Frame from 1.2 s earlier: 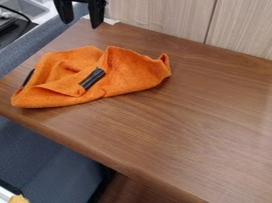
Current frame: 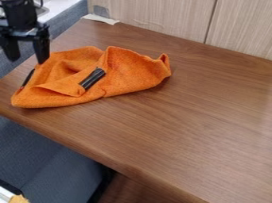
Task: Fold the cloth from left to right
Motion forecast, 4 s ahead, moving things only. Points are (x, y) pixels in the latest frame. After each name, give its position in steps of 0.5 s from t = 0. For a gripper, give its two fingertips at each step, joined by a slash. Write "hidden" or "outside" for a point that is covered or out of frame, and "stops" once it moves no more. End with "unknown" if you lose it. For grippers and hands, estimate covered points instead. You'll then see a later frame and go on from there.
orange cloth: (89, 76) (88, 76) (87, 75) (86, 73) (92, 72) (108, 72) (119, 74) (120, 77) (115, 75)
black robot gripper: (14, 60)/(42, 63) (11, 75)/(34, 77) (11, 80)/(28, 81) (15, 70)/(25, 71) (36, 62)/(41, 63) (83, 58)/(88, 59) (117, 65)/(122, 66) (127, 82)/(136, 83) (122, 80)/(140, 83)

